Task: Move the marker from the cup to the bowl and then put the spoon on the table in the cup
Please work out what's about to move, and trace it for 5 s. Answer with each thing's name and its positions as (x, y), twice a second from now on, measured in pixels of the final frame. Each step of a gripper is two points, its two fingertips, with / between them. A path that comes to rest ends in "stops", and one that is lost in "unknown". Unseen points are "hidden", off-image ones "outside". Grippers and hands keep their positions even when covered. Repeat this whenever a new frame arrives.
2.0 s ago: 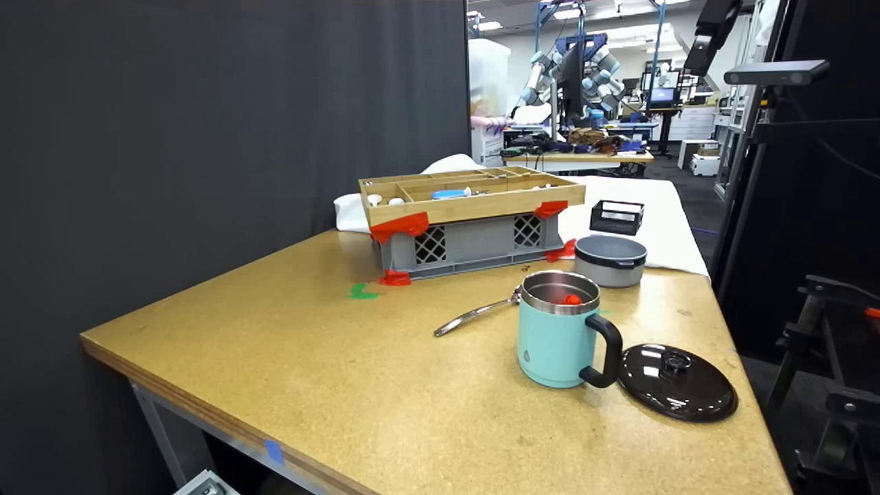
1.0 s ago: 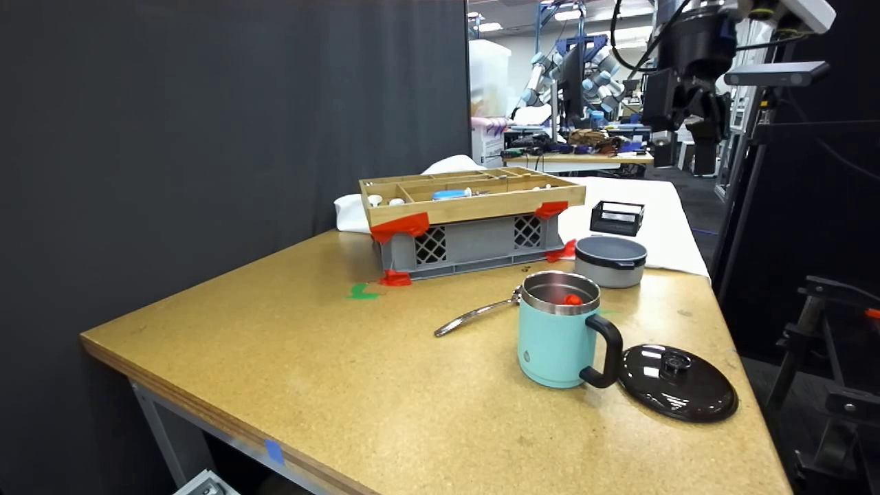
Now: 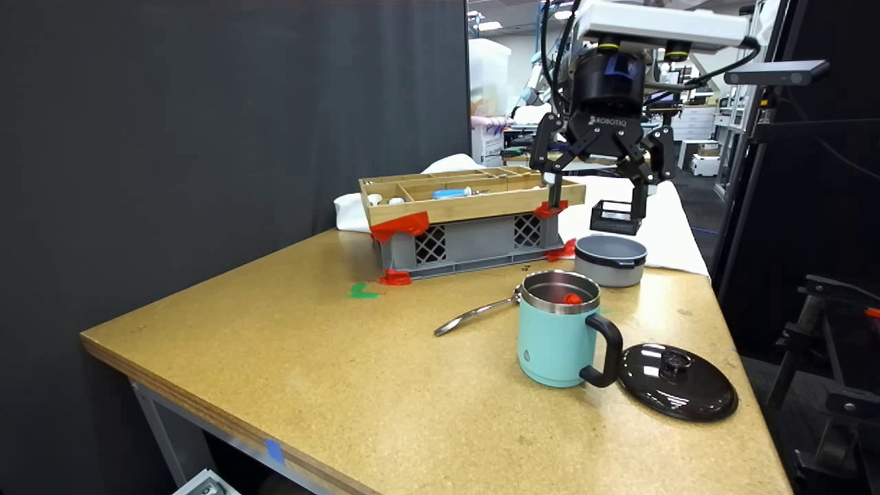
red and white marker: (561, 331) (561, 331) (561, 331) (561, 331) (558, 332) (546, 333) (535, 334) (536, 340) stops
teal mug with black handle: (564, 330) (564, 330) (564, 330) (564, 330) (561, 330) (551, 332) (542, 334) (540, 340) stops
gripper: (633, 218)/(557, 208) (634, 218)/(558, 209) (643, 215)/(571, 209) (630, 241)/(568, 238) (608, 266)/(554, 265) (592, 285)/(548, 286) (581, 292)/(543, 293) (583, 297)/(539, 301) (590, 297)/(537, 299) (591, 280)/(539, 280) (581, 290)/(520, 286)

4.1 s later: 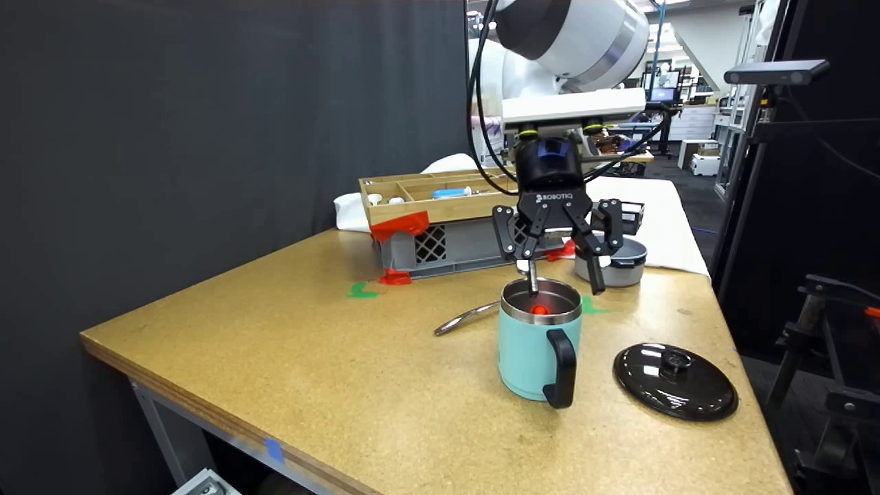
red and white marker: (536, 342) (534, 343) (531, 344) (529, 345) (532, 346) (529, 336) (520, 306) (521, 208) (538, 143) (574, 178) (593, 210)
gripper: (596, 292)/(537, 294) (587, 279)/(533, 277) (575, 298)/(514, 293) (547, 317)/(509, 311) (555, 326)/(514, 320) (544, 331)/(527, 329) (529, 292)/(512, 289) (531, 186)/(513, 180) (547, 132)/(532, 127) (582, 156)/(572, 152) (591, 218)/(582, 215)

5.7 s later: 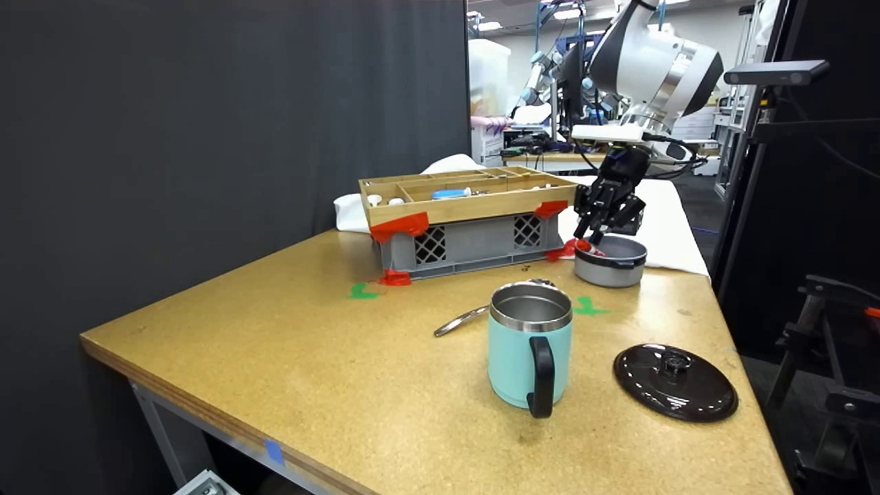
gripper: (593, 245)/(579, 240) (603, 245)/(563, 235) (623, 235)/(568, 228) (628, 221)/(570, 215) (602, 223)/(544, 211) (568, 259)/(515, 242) (531, 279)/(486, 259) (525, 283)/(481, 263) (527, 291)/(484, 271) (522, 310)/(484, 289) (503, 314)/(484, 302)

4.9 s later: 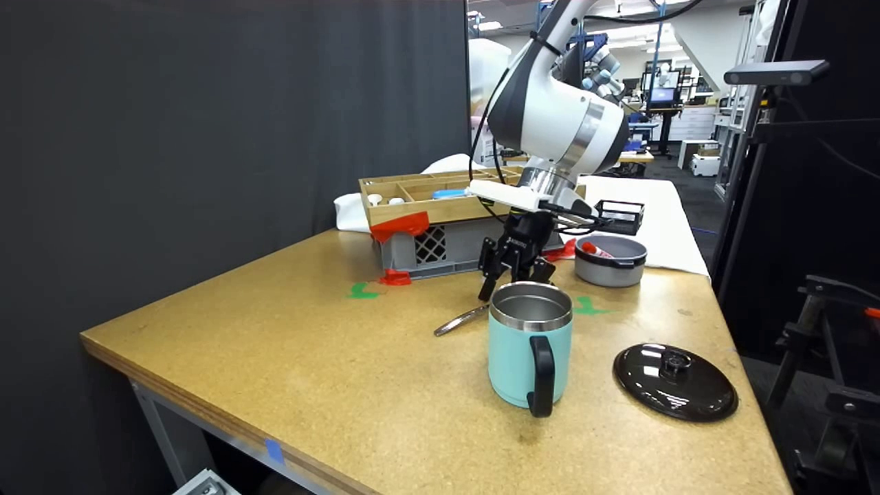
metal spoon: (496, 307) (491, 307) (474, 312) (450, 281) (444, 230) (453, 207) (463, 202) (470, 181) (481, 159) (485, 172) (478, 201)
gripper: (505, 314)/(484, 301) (490, 309)/(487, 307) (478, 323)/(474, 320) (453, 296)/(450, 294) (441, 230)/(438, 228) (468, 206)/(465, 204) (470, 205)/(466, 203) (465, 187)/(461, 185) (488, 177)/(482, 176) (496, 176)/(487, 175) (472, 228)/(465, 227)

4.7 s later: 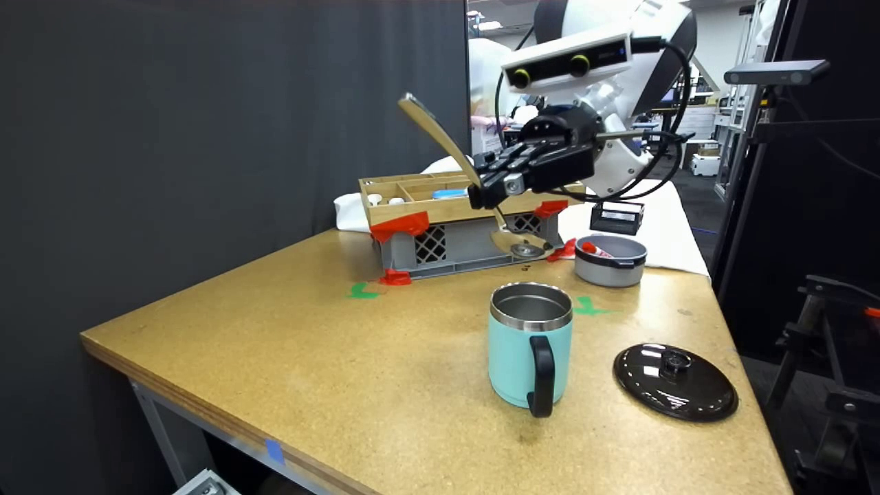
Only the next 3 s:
metal spoon: (480, 182) (477, 218) (489, 248) (508, 294) (512, 305) stops
gripper: (484, 197)/(476, 197) (472, 238)/(465, 237) (489, 252)/(483, 250) (514, 272)/(487, 264) (519, 252)/(466, 233) (501, 147)/(457, 127) (539, 154)/(481, 145)

